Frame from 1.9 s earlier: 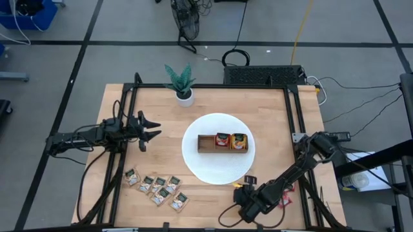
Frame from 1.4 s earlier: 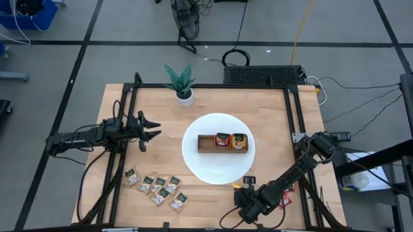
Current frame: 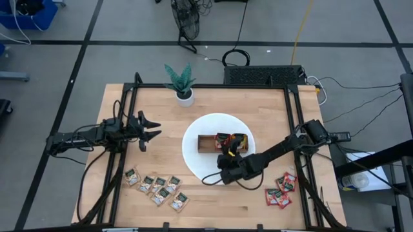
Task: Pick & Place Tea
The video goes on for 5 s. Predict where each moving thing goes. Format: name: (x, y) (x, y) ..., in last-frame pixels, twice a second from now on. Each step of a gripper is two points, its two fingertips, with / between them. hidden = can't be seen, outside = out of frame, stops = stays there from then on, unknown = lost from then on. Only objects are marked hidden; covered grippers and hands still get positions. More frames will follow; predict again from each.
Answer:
robot's right gripper: (220, 144)/(220, 144) (220, 142)/(220, 141) (220, 143)/(221, 139) (219, 146)/(221, 141) (223, 143)/(223, 143) (221, 150)/(221, 150) (221, 142)/(221, 142) (221, 147)/(221, 147) (235, 180)/(235, 180) (245, 179)/(245, 179) (247, 180)/(247, 180)

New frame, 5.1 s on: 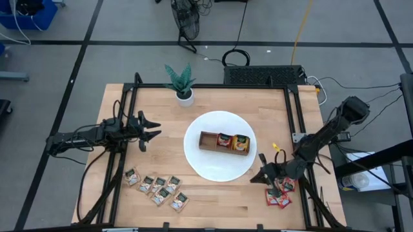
red tea packet: (272, 197) (272, 197) (272, 197) (272, 197) (268, 197) (257, 197) (245, 197) (245, 197) (245, 196) (245, 194) (241, 189)
red tea packet: (282, 199) (282, 199) (282, 199) (282, 199) (275, 203) (267, 208) (263, 213) hidden hidden hidden hidden
red tea packet: (288, 182) (288, 182) (288, 182) hidden hidden hidden (246, 173) (246, 173) (246, 173) (247, 173) (250, 171)
red tea packet: (284, 184) (284, 184) (284, 184) hidden hidden hidden (245, 180) (245, 180) (245, 180) (248, 181) (255, 181)
robot's right gripper: (249, 182)/(249, 182) (254, 184)/(254, 184) (246, 192)/(244, 187) (291, 183)/(295, 179) (287, 189)/(287, 189) (251, 184)/(251, 184) (234, 189)/(234, 189) (235, 208)/(231, 197) (252, 206)/(250, 198) (251, 204)/(248, 197) (240, 199)/(240, 199)

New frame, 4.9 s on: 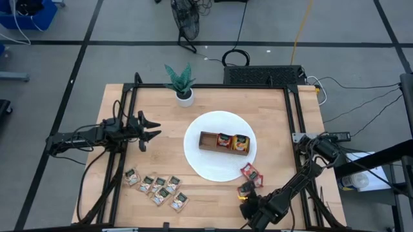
red tea packet: (245, 191) (229, 169) (224, 142) (224, 138) (223, 140) (223, 143) (222, 144) (221, 144) hidden (225, 142) (225, 144)
robot's right gripper: (244, 201)/(244, 201) (225, 176)/(225, 176) (218, 141)/(218, 141) (219, 142)/(219, 141) (216, 145)/(218, 141) (215, 147)/(217, 142) (216, 142)/(216, 142) (219, 147)/(219, 147) (219, 151)/(219, 151) (224, 145)/(224, 145) (219, 149)/(219, 149)

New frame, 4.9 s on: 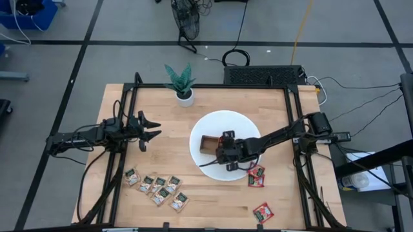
robot's right gripper: (221, 148)/(221, 148) (219, 151)/(219, 151) (220, 149)/(220, 149) (216, 176)/(216, 176) (228, 177)/(228, 167) (248, 169)/(251, 164) (262, 171)/(264, 169) (266, 155)/(266, 155) (276, 149)/(276, 149) (275, 158)/(275, 158) (261, 162)/(261, 162)

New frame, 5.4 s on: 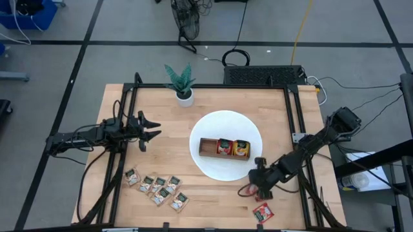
white round plate: (226, 146) (226, 146) (226, 146) (226, 146) (226, 146) (226, 146) (224, 146) (221, 146) (217, 146) stops
wooden tea box: (225, 149) (225, 149) (225, 149) (225, 149) (225, 149) (225, 149) (223, 149) (220, 149) (215, 150) stops
red tea packet: (225, 146) (225, 146) (225, 146) (225, 146) (225, 146) (225, 146) (223, 147) (220, 147) (215, 148) stops
red tea packet: hidden (263, 195) hidden hidden hidden (268, 148) hidden hidden hidden (241, 147) (221, 147)
red tea packet: (254, 191) (253, 197) (264, 186) (276, 176) (285, 167) hidden hidden (283, 166) stops
yellow tea packets: (241, 148) (241, 148) (241, 148) (241, 148) (241, 148) (241, 148) (239, 148) (236, 148) (232, 149) stops
robot's right gripper: (252, 183)/(252, 183) (238, 196)/(238, 196) (254, 212)/(254, 212) (267, 197)/(267, 197) (276, 168)/(276, 168) (260, 151)/(260, 150) (268, 148)/(274, 142) (264, 151)/(272, 144) (265, 150)/(267, 148) (236, 145)/(236, 145) (211, 147)/(211, 147)

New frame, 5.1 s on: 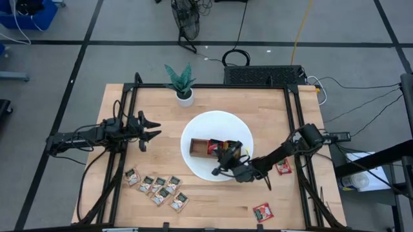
robot's right gripper: (213, 145)/(213, 145) (214, 144)/(214, 143) (211, 145)/(211, 144) (210, 146)/(213, 141) (209, 146)/(213, 141) (210, 155)/(213, 149) (214, 151)/(218, 146) (207, 157)/(208, 153) (207, 147)/(207, 147) (209, 150)/(208, 144) (214, 148)/(213, 142)

